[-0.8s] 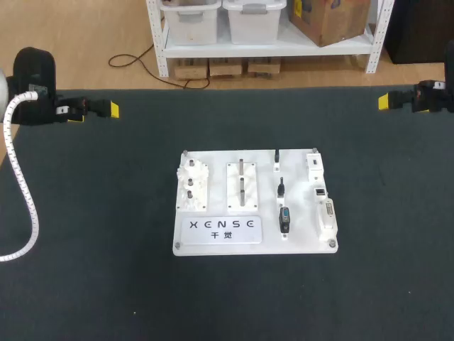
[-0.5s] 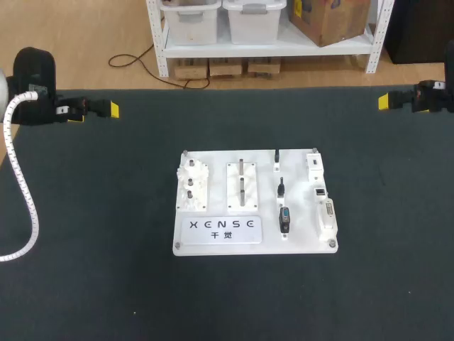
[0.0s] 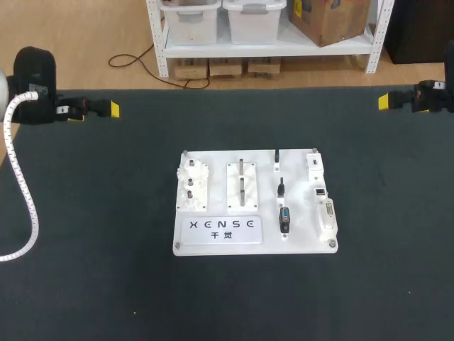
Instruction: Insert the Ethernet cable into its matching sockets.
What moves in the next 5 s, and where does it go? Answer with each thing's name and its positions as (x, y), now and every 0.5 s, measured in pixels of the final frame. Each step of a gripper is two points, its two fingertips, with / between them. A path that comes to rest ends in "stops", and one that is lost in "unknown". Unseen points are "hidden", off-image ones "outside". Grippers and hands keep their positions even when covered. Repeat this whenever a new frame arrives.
black Ethernet cable plug: (281, 188) (281, 188) (281, 188) (281, 188) (281, 188) (281, 188) (281, 188) (281, 188) (281, 188) (281, 188) (288, 182)
robot's left gripper: (83, 116)/(115, 112) (133, 95)/(159, 106) (177, 120)/(185, 147) (201, 134)/(197, 171) (206, 148)/(205, 183) stops
robot's right gripper: (382, 105)/(413, 108) (382, 105)/(413, 108) (382, 105)/(412, 108) (382, 105)/(412, 108) (382, 105)/(412, 108) (382, 105)/(412, 108) (322, 123)/(357, 123) (272, 165)/(314, 163) (266, 187)/(309, 182) (265, 191)/(303, 186) (280, 190)/(287, 189)

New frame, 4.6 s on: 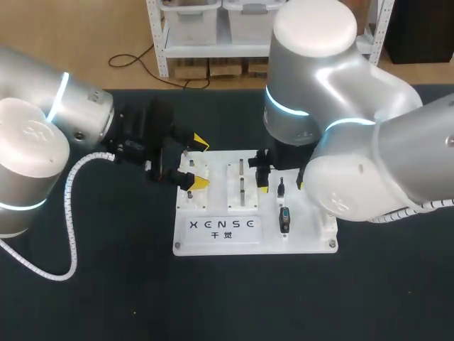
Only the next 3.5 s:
black Ethernet cable plug: (281, 188) (290, 180) (298, 172) (307, 167) (317, 175) (323, 179) stops
robot's right gripper: (268, 190)/(300, 186) (280, 190)/(286, 189) (283, 173)/(289, 173) (307, 169)/(313, 168) (317, 175)/(324, 175) (322, 182)/(328, 181) stops

